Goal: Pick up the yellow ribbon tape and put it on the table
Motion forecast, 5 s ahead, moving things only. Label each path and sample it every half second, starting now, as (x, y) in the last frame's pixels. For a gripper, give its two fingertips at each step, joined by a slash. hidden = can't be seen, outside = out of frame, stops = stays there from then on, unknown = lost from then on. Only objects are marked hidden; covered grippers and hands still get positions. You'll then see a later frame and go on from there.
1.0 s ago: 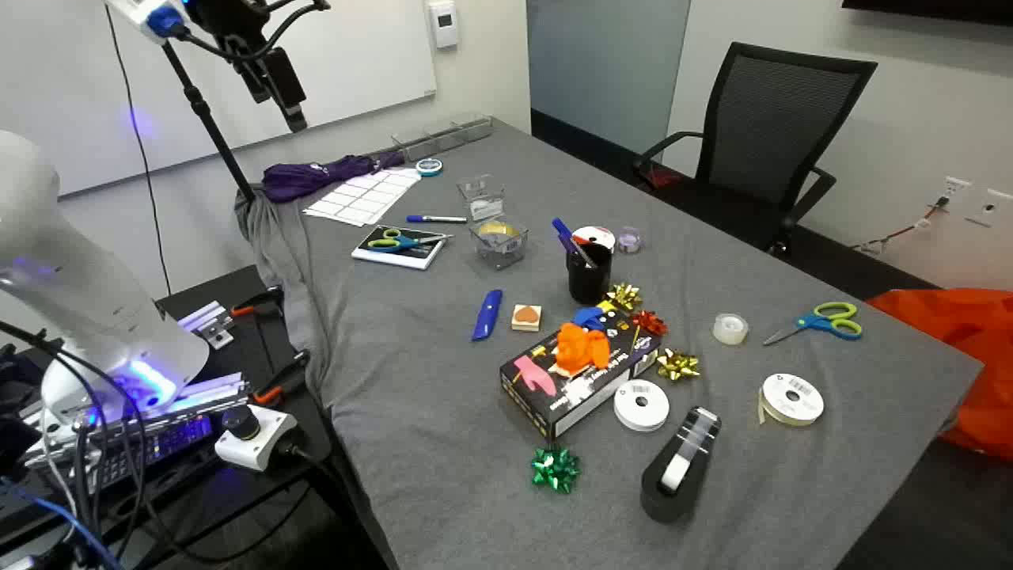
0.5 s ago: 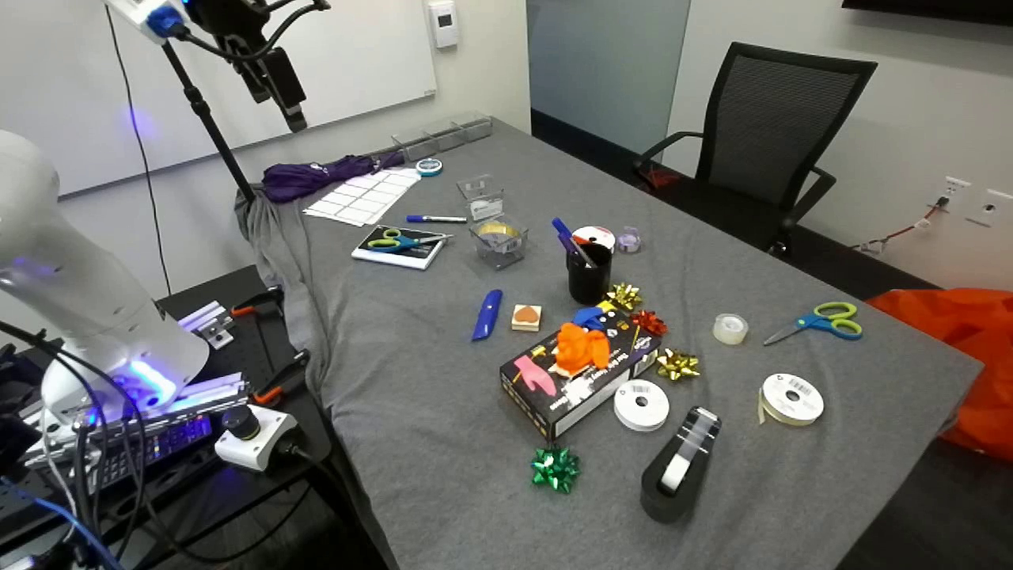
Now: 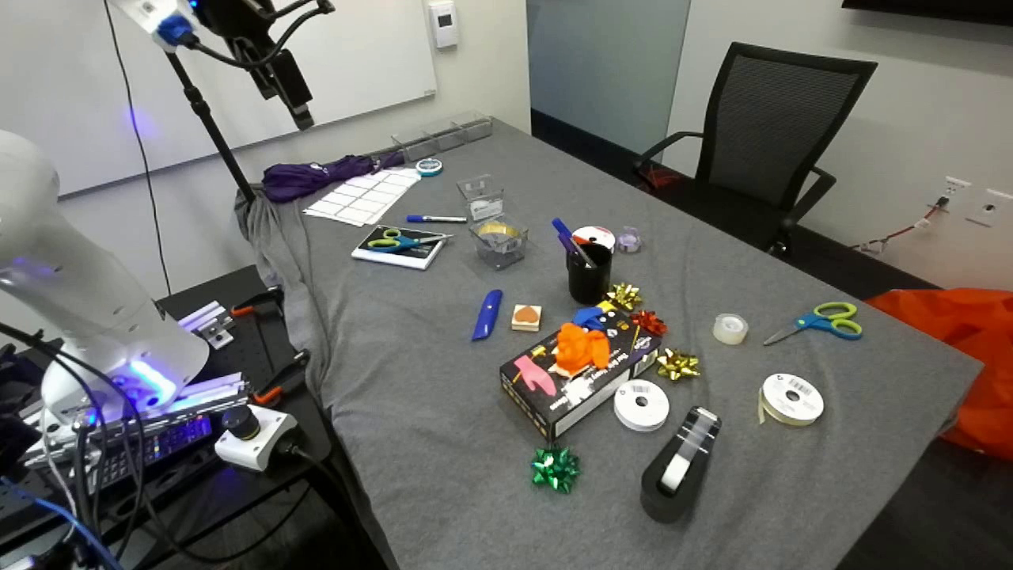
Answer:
gripper: (307, 124)/(274, 97) (384, 127)/(361, 96) (437, 163)/(431, 129) (465, 177)/(470, 143) (468, 182)/(473, 149) (472, 229)/(483, 199) (480, 236)/(493, 206) (491, 236)/(501, 215) (498, 238)/(505, 224) (505, 243)/(509, 233) (508, 238)/(511, 231)

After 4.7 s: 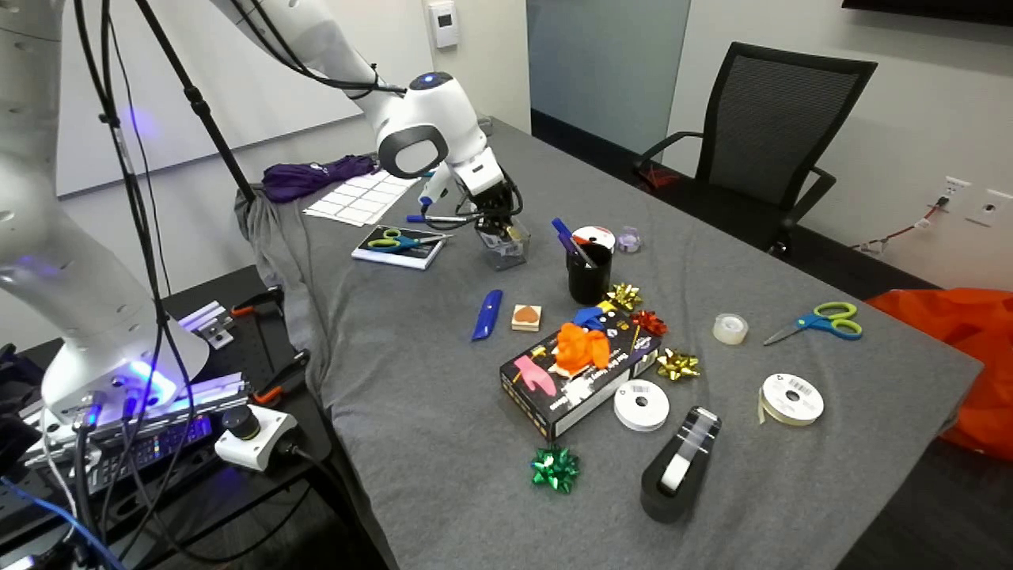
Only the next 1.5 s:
yellow ribbon spool: (503, 234) (497, 220) (477, 198) (442, 214)
gripper: (508, 239)/(511, 232) (505, 230)/(508, 223) (487, 199)/(489, 191) (446, 209)/(446, 201)

